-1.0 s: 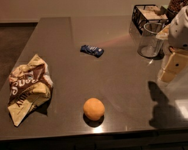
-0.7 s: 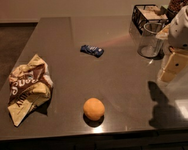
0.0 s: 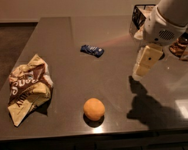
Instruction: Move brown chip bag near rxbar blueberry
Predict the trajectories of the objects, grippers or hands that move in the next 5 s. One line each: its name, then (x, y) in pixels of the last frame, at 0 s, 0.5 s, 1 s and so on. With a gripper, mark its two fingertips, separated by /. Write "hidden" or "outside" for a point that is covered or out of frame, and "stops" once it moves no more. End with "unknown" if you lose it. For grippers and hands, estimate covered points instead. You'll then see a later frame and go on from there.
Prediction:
brown chip bag: (30, 87) (30, 87) (30, 87) (30, 87) (30, 87) (30, 87) (30, 87) (31, 85) (34, 80) (50, 71) (66, 62)
robot gripper: (136, 79)/(135, 37) (108, 78)/(114, 37) (78, 83)/(90, 42) (53, 94)/(68, 50) (40, 100)/(59, 57) (31, 104)/(56, 62) (28, 105)/(55, 66) (34, 97)/(52, 72) (46, 84)/(50, 77) (61, 74)/(65, 68) (77, 65)/(80, 59)

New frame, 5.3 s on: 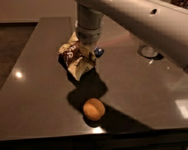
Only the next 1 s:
brown chip bag: (77, 56) (80, 57) (80, 59)
robot gripper: (87, 59)/(90, 54) (89, 63)/(94, 54) (84, 70)/(96, 50)

